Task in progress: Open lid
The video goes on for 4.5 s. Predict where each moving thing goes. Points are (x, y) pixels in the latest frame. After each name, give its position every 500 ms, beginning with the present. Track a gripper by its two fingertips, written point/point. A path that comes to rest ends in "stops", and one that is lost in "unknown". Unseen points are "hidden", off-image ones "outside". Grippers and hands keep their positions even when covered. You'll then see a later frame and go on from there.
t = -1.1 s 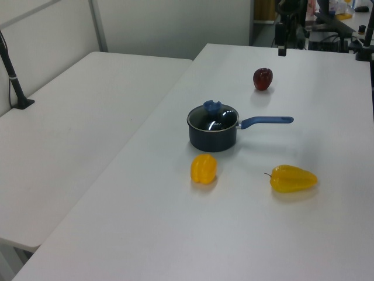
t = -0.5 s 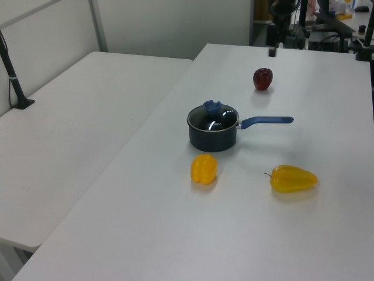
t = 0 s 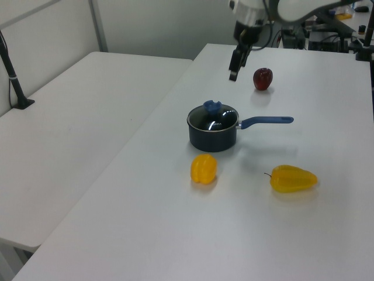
glass pot lid with blue knob: (213, 117) (213, 117) (213, 117) (215, 114) (227, 99) (248, 95) (256, 105) (255, 115) stops
black robot gripper: (232, 80)/(237, 71) (211, 107)/(216, 97) (210, 112)/(214, 104) (212, 111)/(215, 105) (224, 94)/(227, 89) (244, 90)/(247, 84) (251, 100)/(254, 95) (251, 110)/(253, 104) (251, 106)/(254, 98) (252, 90)/(255, 81)

